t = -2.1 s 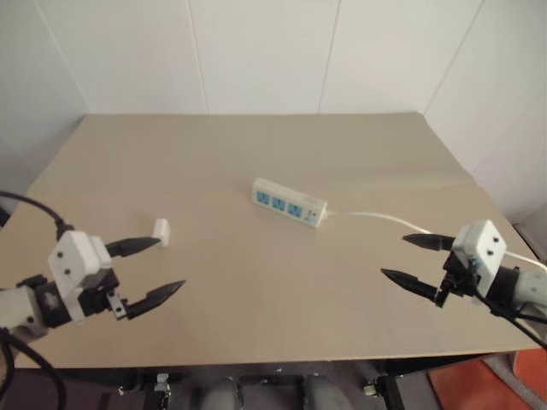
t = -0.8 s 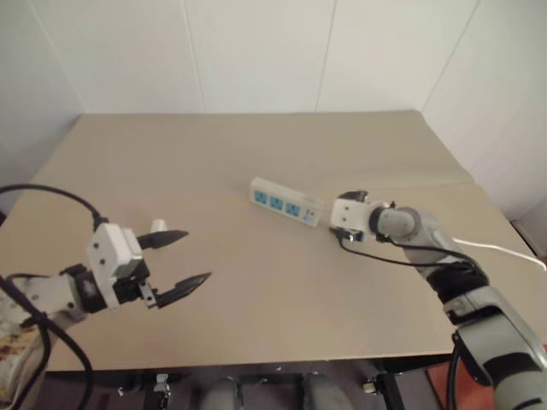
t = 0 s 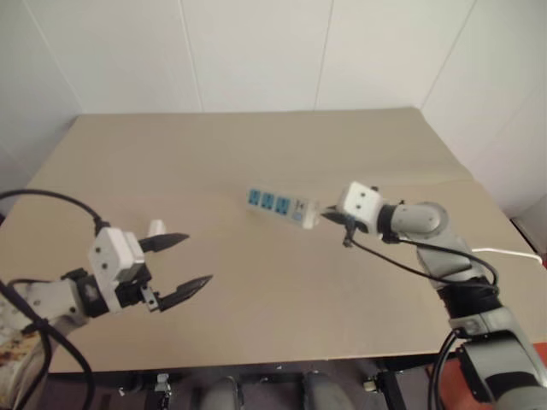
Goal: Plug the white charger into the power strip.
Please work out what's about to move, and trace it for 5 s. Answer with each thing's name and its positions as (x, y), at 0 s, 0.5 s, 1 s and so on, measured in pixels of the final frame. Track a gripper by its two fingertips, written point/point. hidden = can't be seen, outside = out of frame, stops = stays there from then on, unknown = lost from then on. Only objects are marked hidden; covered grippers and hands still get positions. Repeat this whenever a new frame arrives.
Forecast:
white power strip: (283, 206) (282, 234) (284, 243) (283, 243) (283, 243) (283, 243) (281, 244) (277, 246) (271, 247) (266, 249) (264, 250)
white charger: (156, 233) (158, 232) (159, 232) (158, 232) (158, 232) (158, 232) (157, 233) (155, 234) (148, 237) (146, 238) (144, 238)
left gripper: (190, 236)/(214, 275) (193, 235)/(215, 275) (198, 233)/(219, 274) stops
right gripper: (326, 208)/(320, 214) (327, 248)/(320, 258) (327, 255)/(315, 279) (329, 240)/(312, 263) (307, 240)/(289, 261) (306, 236)/(287, 257) (306, 239)/(286, 259) (302, 244)/(282, 263) (297, 244)/(276, 264) (293, 245)/(273, 266) (291, 246)/(273, 269)

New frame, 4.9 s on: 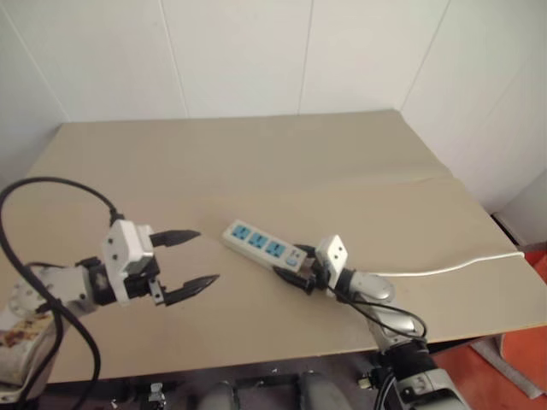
white power strip: (264, 249) (265, 258) (254, 271) (250, 276) (250, 276) (250, 276) (250, 274) (250, 271) (248, 266) (248, 284) (249, 286)
white charger: (144, 238) (144, 237) (148, 235) (149, 235) (149, 235) (149, 235) (154, 233) (177, 184) (249, 216) (258, 240) (259, 273)
left gripper: (201, 233)/(220, 274) (203, 231)/(220, 274) (162, 205)/(190, 228) (141, 207)/(169, 222) (142, 218)/(164, 229) (139, 226)/(173, 231) (148, 227)/(167, 229) (173, 178)/(190, 181) (258, 203)/(264, 216) (268, 228)/(273, 245) (269, 261)/(273, 279)
right gripper: (291, 245)/(272, 266) (291, 249)/(278, 277) (281, 256)/(272, 288) (277, 259)/(270, 292) (277, 260)/(270, 293) (277, 260)/(270, 294) (278, 260)/(269, 292) (278, 258)/(268, 290) (276, 253)/(266, 284) (274, 265)/(270, 298) (274, 266)/(271, 301)

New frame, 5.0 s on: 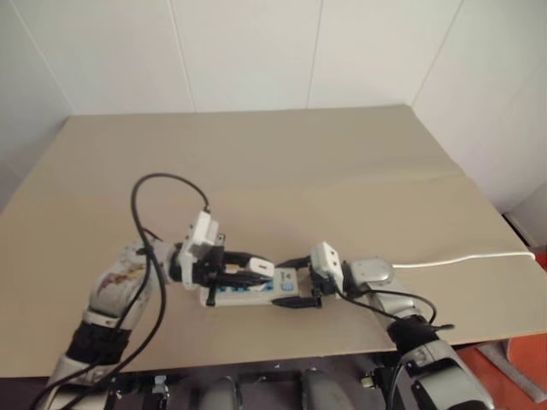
white charger: (259, 273) (270, 278) (274, 279) (276, 280) (275, 282) (271, 283) (269, 283) (267, 286) (263, 289) (264, 288) (268, 287)
left gripper: (269, 261)/(273, 279) (281, 266)/(283, 284) (285, 266)/(287, 284) (287, 268)/(290, 285) (285, 270)/(288, 287) (280, 272)/(283, 289) (278, 272)/(281, 289) (276, 274)/(279, 292) (270, 278)/(275, 296) (262, 277)/(266, 299) (249, 264)/(253, 304)

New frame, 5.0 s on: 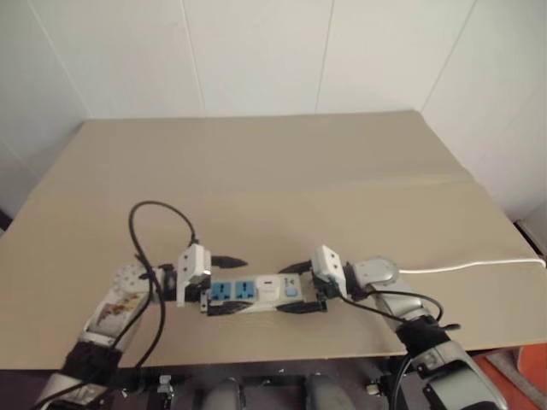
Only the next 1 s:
left gripper: (249, 264)/(253, 304) (221, 238)/(226, 278) (215, 234)/(221, 275)
right gripper: (279, 272)/(275, 307) (283, 270)/(279, 307) (320, 254)/(315, 289)

